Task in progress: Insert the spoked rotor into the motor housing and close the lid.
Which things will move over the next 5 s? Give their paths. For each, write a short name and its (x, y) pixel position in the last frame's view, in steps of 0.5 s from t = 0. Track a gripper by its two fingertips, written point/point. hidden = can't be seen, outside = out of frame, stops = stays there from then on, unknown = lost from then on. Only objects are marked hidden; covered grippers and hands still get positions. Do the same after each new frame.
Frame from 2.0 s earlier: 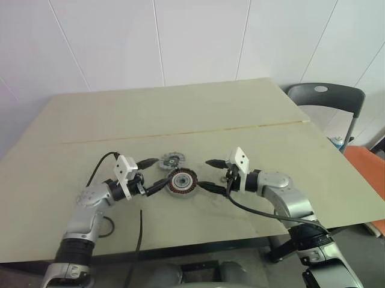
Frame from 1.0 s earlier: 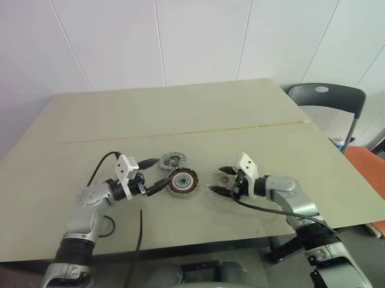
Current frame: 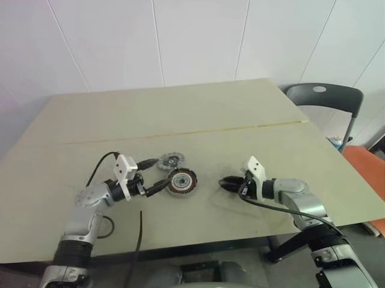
small metal bearing ring: (222, 182) (194, 168) (181, 179) (181, 180) (181, 180) (181, 180) (180, 181) (179, 181) (179, 181) hidden (183, 182)
left gripper: (159, 160)/(171, 178) (141, 176)/(156, 194) (143, 178)/(159, 195) (143, 178)/(158, 196) (143, 178)/(158, 196) (144, 178)/(159, 195) (145, 176)/(159, 194) (146, 178)/(161, 196) stops
right gripper: (221, 179)/(219, 182) (195, 164)/(192, 171) (182, 175)/(179, 181) (181, 176)/(179, 181) (181, 176)/(179, 181) (181, 174)/(179, 183) (182, 172)/(177, 185) (178, 176)/(176, 181) (177, 177)/(175, 181) (178, 176)/(177, 181) (183, 178)/(182, 182)

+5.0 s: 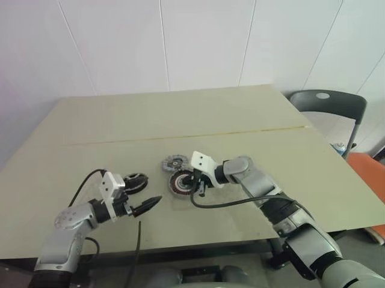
small metal bearing ring: (183, 182) (184, 182) (184, 181) (184, 179) (181, 178) (174, 179) (182, 178) (180, 179) (178, 179) (179, 179) (175, 180)
motor housing with copper coils: (183, 184) (185, 184) (184, 183) (184, 181) (181, 180) (174, 181) (180, 181) (180, 181) (177, 182) (177, 181) (174, 182)
ribbed silver lid: (175, 163) (176, 164) (180, 162) (184, 160) (185, 158) (176, 158) (183, 158) (182, 158) (179, 159) (180, 159) (176, 160)
right gripper: (183, 178)/(182, 182) (185, 179)/(183, 182) (185, 177)/(183, 181) (185, 176)/(183, 179) (181, 176)/(179, 179) (170, 176)/(169, 179) (185, 173)/(183, 176) (183, 172)/(182, 175) (183, 176)/(181, 179) (182, 172)/(180, 175) (177, 173)/(176, 176)

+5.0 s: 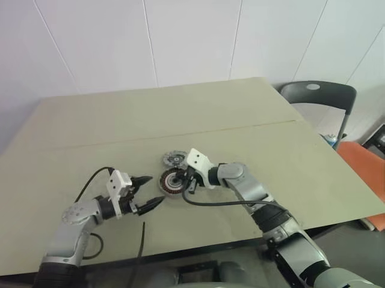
small metal bearing ring: (175, 180) (172, 181) (171, 186) (172, 186) (171, 187) (171, 187) hidden hidden hidden hidden hidden
motor housing with copper coils: (174, 182) (172, 184) (171, 187) stops
left gripper: (153, 177)/(165, 196) (153, 178)/(167, 197) (153, 178)/(166, 197) (153, 178)/(165, 198) (138, 178)/(153, 197) (133, 179)/(149, 197) (135, 179)/(150, 198) (138, 180)/(152, 199) (140, 180)/(155, 199) stops
right gripper: (177, 173)/(176, 176) (169, 172)/(168, 175) (157, 176)/(156, 179) (163, 144)/(161, 154) (160, 162)/(163, 190) (152, 155)/(164, 183) (151, 163)/(168, 187) (149, 169)/(169, 191) (148, 176)/(170, 194) stops

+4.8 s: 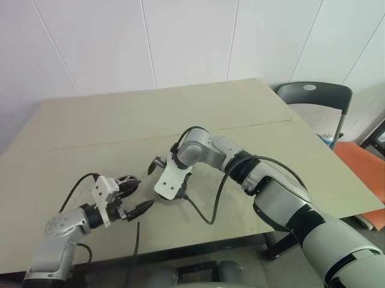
right gripper: (148, 175)/(170, 194) (149, 176)/(167, 190) (156, 176)/(168, 187) (162, 176)/(170, 184) (163, 176)/(170, 182) (161, 175)/(168, 181) (162, 175)/(168, 181) (162, 176)/(168, 182) (145, 172)/(165, 190) (149, 176)/(165, 192) (150, 178)/(165, 193)

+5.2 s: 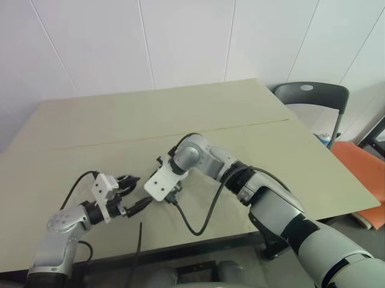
right gripper: (150, 178)/(165, 193) (149, 179)/(165, 194) (147, 178)/(165, 194) (144, 177)/(165, 195) (141, 175)/(163, 195) (141, 169)/(159, 194) (143, 169)/(161, 193) (158, 181)/(164, 188) (154, 183)/(158, 190) (157, 178)/(159, 186) (159, 178)/(160, 185)

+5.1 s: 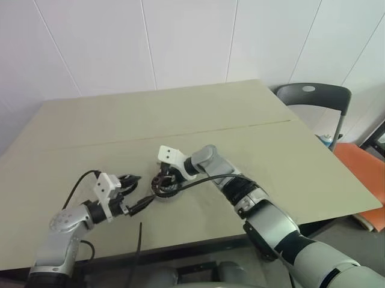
left gripper: (141, 177)/(155, 196) (141, 177)/(155, 196) (140, 178)/(154, 196) (138, 179)/(153, 196) (135, 179)/(151, 196) (133, 179)/(150, 196) stops
right gripper: (159, 178)/(161, 185) (159, 179)/(160, 186) (156, 179)/(158, 186) (159, 177)/(159, 183) (166, 174)/(165, 180) (166, 175)/(165, 181) (165, 178)/(163, 184) (164, 179)/(162, 184) stops

